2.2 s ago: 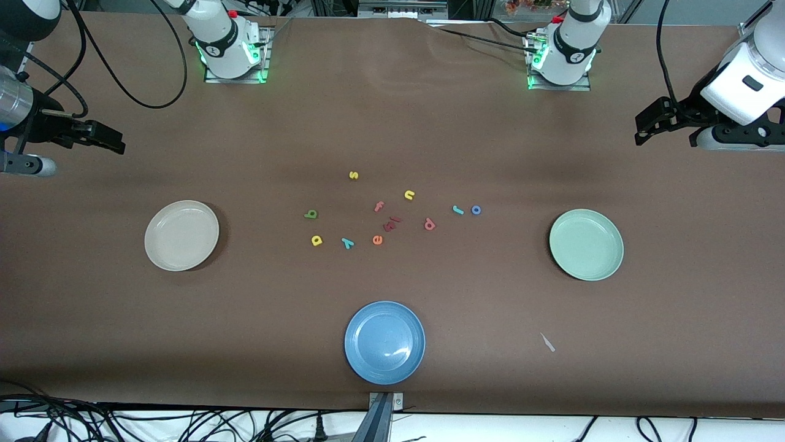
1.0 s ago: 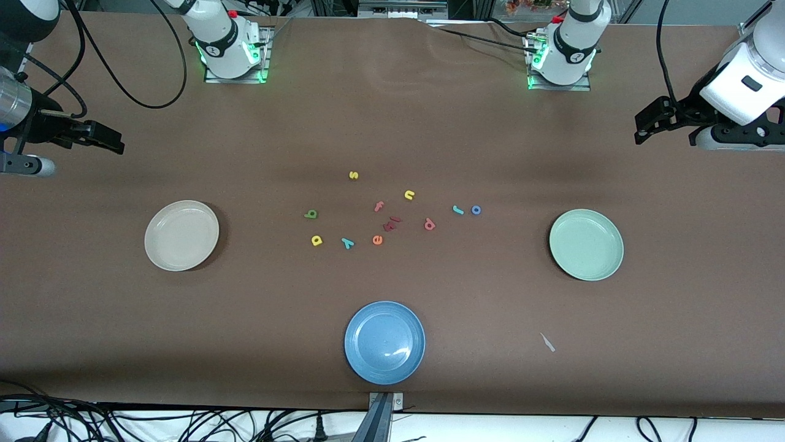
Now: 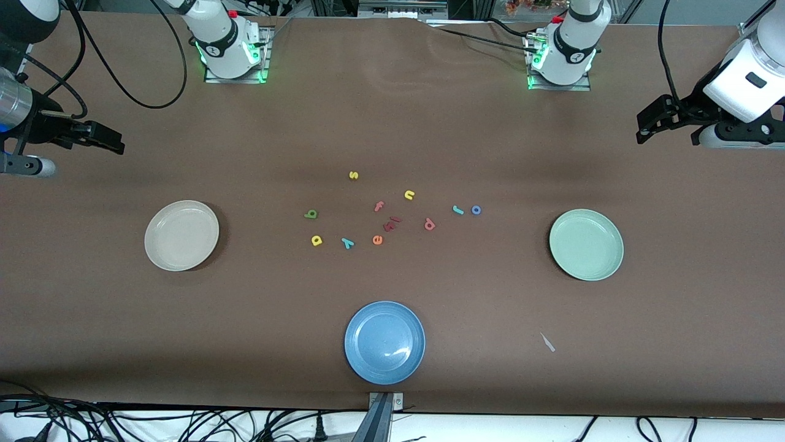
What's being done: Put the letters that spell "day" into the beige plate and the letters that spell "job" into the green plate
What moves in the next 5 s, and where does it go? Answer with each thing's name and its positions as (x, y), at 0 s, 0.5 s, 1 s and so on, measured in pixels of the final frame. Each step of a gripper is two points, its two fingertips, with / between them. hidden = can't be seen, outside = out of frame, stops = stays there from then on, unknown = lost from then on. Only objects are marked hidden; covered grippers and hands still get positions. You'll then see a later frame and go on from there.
robot's left gripper: (639, 139)/(689, 140) (639, 139)/(689, 140) (639, 139)/(689, 140) (639, 139)/(689, 140) (639, 139)/(690, 140) (639, 139)/(689, 141) (639, 139)/(689, 140) (638, 138)/(688, 139) (638, 138)/(688, 139) (637, 137)/(687, 139) (600, 149)/(646, 154)

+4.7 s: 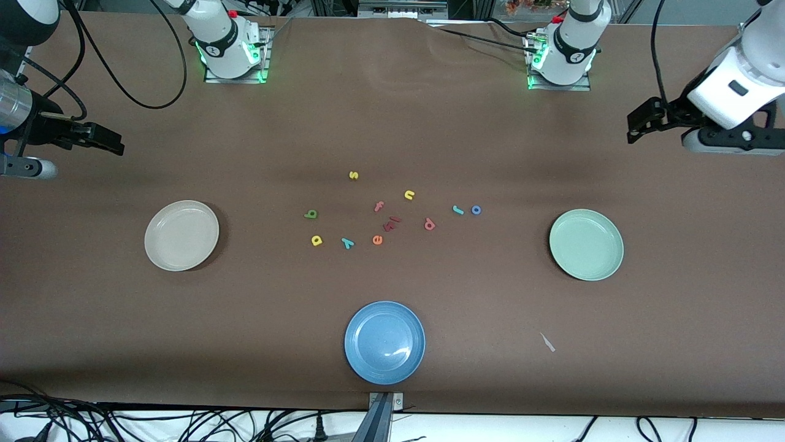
robot's left gripper: (630, 139)/(680, 141) (572, 160)/(616, 167) (500, 194)/(538, 193) (443, 229)/(473, 211) (419, 228)/(444, 209) (423, 228)/(439, 216) (423, 229)/(437, 218) (427, 228)/(434, 223) (459, 224)/(468, 219) (531, 229)/(542, 226) (578, 232)/(588, 232)
robot's right gripper: (75, 145)/(121, 150) (83, 149)/(128, 154) (151, 181)/(192, 180) (244, 219)/(280, 213) (284, 234)/(317, 226) (297, 242)/(328, 229) (296, 246)/(324, 230) (299, 250)/(323, 235) (308, 251)/(330, 235) (309, 251)/(325, 240) (312, 249)/(321, 244)

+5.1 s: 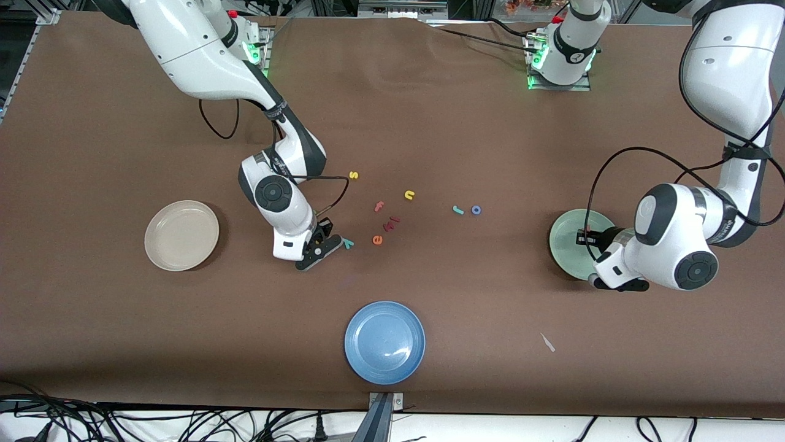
robot's left gripper: (579, 232)/(589, 233) (573, 235)/(582, 236) (568, 233)/(584, 236) (532, 222)/(566, 226) (488, 204)/(520, 210) (472, 203)/(494, 211) (467, 205)/(488, 215) (469, 206)/(487, 215) (476, 211)/(484, 215) (504, 221)/(513, 225) (574, 236)/(583, 242)
robot's right gripper: (313, 249)/(320, 244) (280, 248)/(289, 243) (216, 233)/(225, 228) (185, 223)/(194, 218) (189, 223)/(213, 210) (236, 219)/(268, 211) (296, 208)/(326, 211) (292, 212)/(322, 213) (294, 213)/(323, 214) (298, 214)/(321, 215) (302, 215)/(319, 216)

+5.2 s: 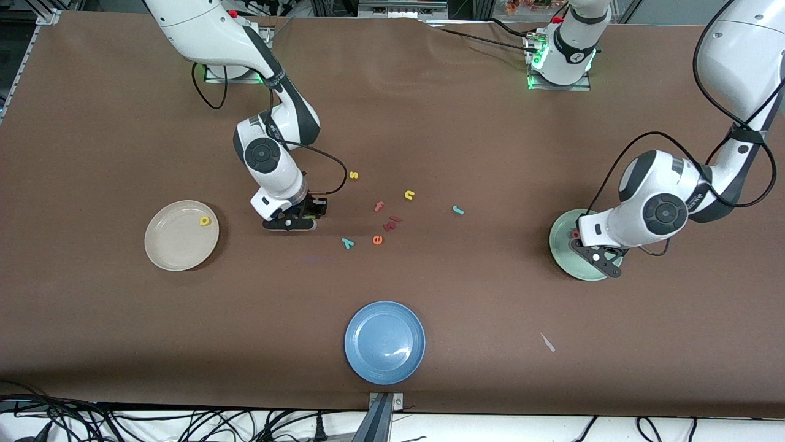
robot's left gripper: (584, 236)/(592, 242) (592, 233)/(602, 240) (571, 224)/(597, 245) (523, 216)/(555, 227) (468, 209)/(499, 198) (445, 212)/(467, 190) (449, 217)/(463, 201) (450, 211)/(453, 208) (456, 214)/(459, 210) (491, 216)/(495, 213) (558, 233)/(563, 232)
robot's right gripper: (302, 215)/(319, 216) (305, 216)/(317, 216) (302, 215)/(315, 215) (239, 225)/(252, 223) (195, 230)/(208, 225) (186, 231)/(203, 223) (205, 237)/(234, 221) (258, 238)/(288, 221) (304, 244)/(332, 226) (329, 250)/(355, 231) (334, 251)/(358, 234)

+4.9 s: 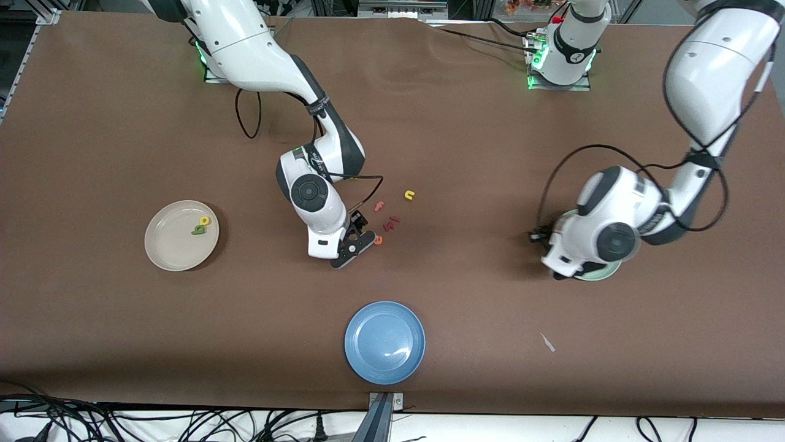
robot's left gripper: (538, 227)/(543, 226) (573, 236)/(578, 236) (562, 244)/(577, 244) (567, 239)/(605, 242) (606, 182)/(653, 183) (605, 168)/(653, 169) (631, 149)/(679, 150) (631, 135)/(679, 137) stops
robot's right gripper: (334, 251)/(358, 233) (339, 251)/(356, 238) (345, 249)/(354, 242) (347, 248)/(354, 243) (310, 247)/(318, 241) (218, 241)/(226, 236) (174, 238)/(190, 230) (188, 247)/(217, 228) (208, 239)/(240, 223) (178, 199)/(220, 185) (106, 150)/(152, 143)

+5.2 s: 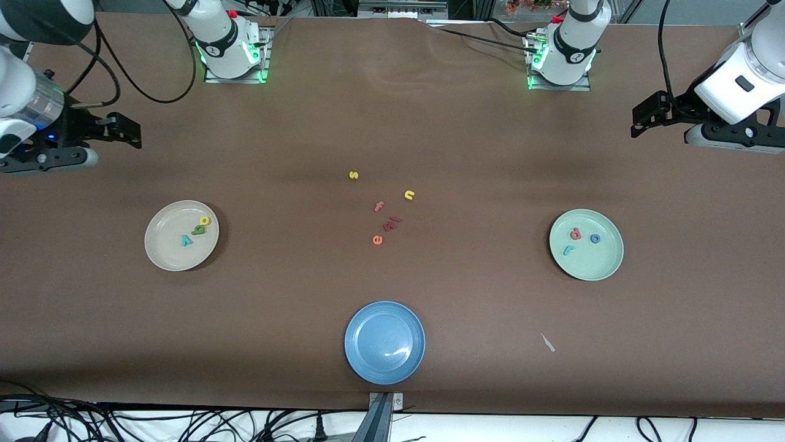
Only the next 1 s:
robot's right gripper: (93, 150)/(139, 144) (78, 149)/(125, 145) (70, 143)/(116, 140)

